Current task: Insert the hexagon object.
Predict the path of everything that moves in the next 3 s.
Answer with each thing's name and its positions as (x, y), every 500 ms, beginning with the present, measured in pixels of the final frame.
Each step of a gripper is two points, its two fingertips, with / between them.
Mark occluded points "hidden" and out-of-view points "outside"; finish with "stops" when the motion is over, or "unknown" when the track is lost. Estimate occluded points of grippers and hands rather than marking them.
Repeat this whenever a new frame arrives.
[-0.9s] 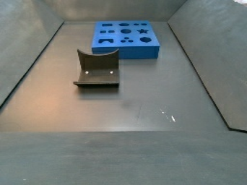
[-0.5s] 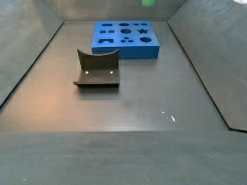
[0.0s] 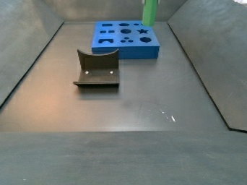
green hexagonal peg: (150, 11) (148, 19) (147, 23) (147, 25) (147, 24) (149, 30) (149, 36)
robot gripper: (143, 4)/(159, 4) (141, 16)/(156, 16) (141, 20)/(154, 21) (140, 22)/(154, 22) (141, 21)/(155, 22) (143, 28)/(156, 28) (143, 36)/(156, 36)

